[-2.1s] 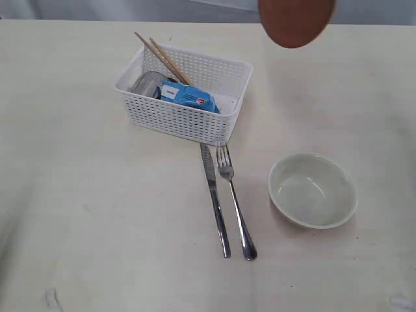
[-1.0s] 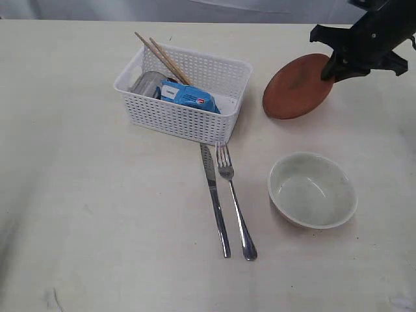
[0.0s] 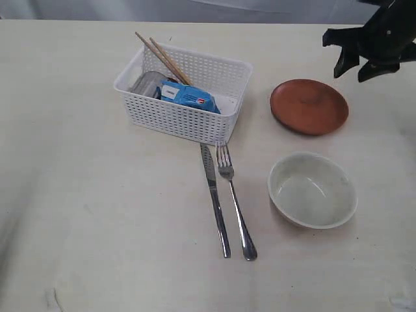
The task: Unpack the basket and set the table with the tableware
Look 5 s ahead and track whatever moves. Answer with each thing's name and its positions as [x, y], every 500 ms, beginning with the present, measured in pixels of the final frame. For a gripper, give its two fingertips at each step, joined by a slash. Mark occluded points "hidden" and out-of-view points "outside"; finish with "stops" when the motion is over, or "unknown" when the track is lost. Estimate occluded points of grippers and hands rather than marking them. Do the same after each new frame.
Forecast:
blue snack bag: [188, 99] [188, 99] [188, 99] [188, 99] [189, 98] [196, 86] [233, 32] [300, 25] [316, 63] [323, 86] [319, 90]
robot's right gripper: [333, 75]/[358, 79] [194, 71]/[226, 52] [194, 116]/[220, 90] [188, 103]/[211, 82] [195, 104]/[206, 94] [200, 90]/[201, 90] [237, 19]/[237, 19] [347, 26]/[347, 26] [334, 62]/[334, 62] [324, 82]/[331, 78] [305, 92]/[333, 73]

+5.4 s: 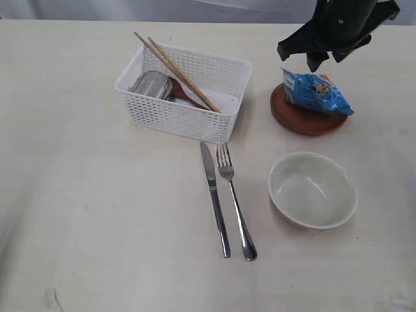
blue snack bag: [316, 93] [317, 99] [318, 102] [318, 97] [318, 94] stops
wooden chopstick: [177, 73] [177, 73] [177, 73] [177, 73] [177, 73] [177, 73] [185, 69] [192, 46] [189, 43] [154, 129] [127, 198]
wooden chopstick: [187, 77] [187, 77] [187, 77] [187, 77] [187, 77] [187, 77] [190, 73] [196, 49] [193, 48] [159, 136] [155, 193]
dark wooden spoon: [192, 100] [192, 100] [192, 100] [192, 100] [192, 100] [192, 100] [188, 96] [186, 93] stops
steel cup: [151, 88] [151, 88] [151, 88] [152, 88] [152, 89] [154, 89] [159, 82] [159, 80] [159, 80] hidden hidden
robot's right gripper: [310, 69]/[336, 59] [304, 100]/[304, 100] [300, 108]/[300, 108] [243, 78]/[266, 72] [167, 62]/[195, 52] [179, 88]/[202, 76] [188, 84]/[191, 82] [188, 51]/[191, 49] [191, 22]/[194, 21] [138, 171]/[142, 169] [141, 208]/[145, 206]

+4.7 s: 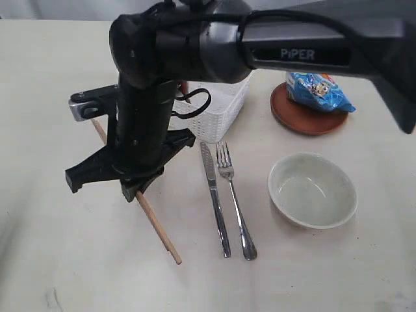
wooden chopstick: [132, 186] [124, 205] [117, 221] [118, 220] stops
wooden chopstick: [138, 194] [166, 192] [189, 190] stops
dark wooden spoon: [186, 92] [186, 92] [186, 92] [186, 92] [186, 92] [186, 92] [186, 92] [182, 76] [190, 25] [263, 53] [346, 133]
robot's right gripper: [126, 196]/[131, 194] [140, 209]/[148, 204] [122, 184]/[149, 169] [168, 81]/[197, 69] [193, 91]/[216, 85] [180, 108]/[201, 102] [182, 112]/[192, 109] [181, 84]/[184, 83] outside [257, 53]/[262, 51] [382, 167]/[385, 162]

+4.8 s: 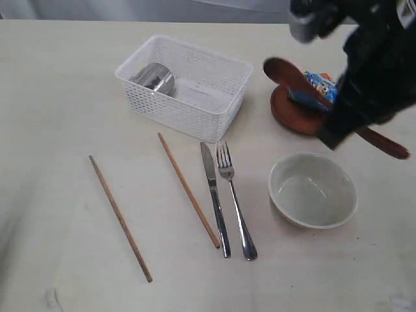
wooden chopstick: [189, 190] [189, 190] [189, 190] [189, 190] [189, 190] [189, 190] [189, 190] [189, 191] [187, 187] [218, 174] [309, 189]
dark wooden spoon: [335, 108] [364, 171] [361, 191] [349, 196] stops
robot's right gripper: [342, 120]/[346, 116] outside [391, 203]/[391, 198] [376, 204]/[380, 176] [365, 158]/[377, 126] [206, 221]/[232, 200] [171, 204]/[196, 190] [181, 202]/[201, 190] [188, 195]/[191, 193] [210, 170]/[214, 168] [306, 192]/[311, 192]

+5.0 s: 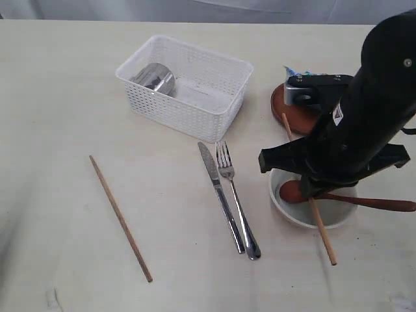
wooden chopstick: [121, 218] [121, 218] [121, 218] [121, 218] [121, 218] [120, 218] [119, 217] [118, 216] [153, 134] [240, 57] [299, 87]
wooden chopstick: [309, 189] [298, 184] [296, 186] [289, 185] stops
robot's right gripper: [306, 192]/[311, 192] [295, 189]/[300, 189] [287, 187]/[307, 188] [279, 161]/[314, 157] [205, 180]/[231, 171] [99, 252]/[134, 228] [107, 240]/[137, 219] [125, 229]/[128, 227] [132, 158]/[136, 156] [237, 44]/[242, 43] [333, 109]/[337, 109]

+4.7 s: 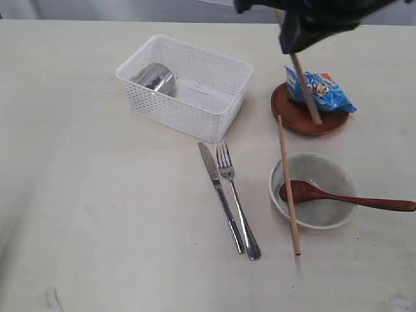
wooden chopstick: [290, 44] [304, 108] [318, 172] [313, 177] [309, 180] [306, 182] stops
robot's right gripper: [288, 47]/[292, 47] [330, 137]/[334, 138] [318, 182]/[322, 183] [307, 186]/[311, 187] [293, 184]/[323, 189] [284, 172]/[322, 175] [278, 189]/[318, 184] [279, 190]/[319, 185] [284, 190]/[316, 186] [289, 190]/[319, 185] [289, 190]/[319, 186]

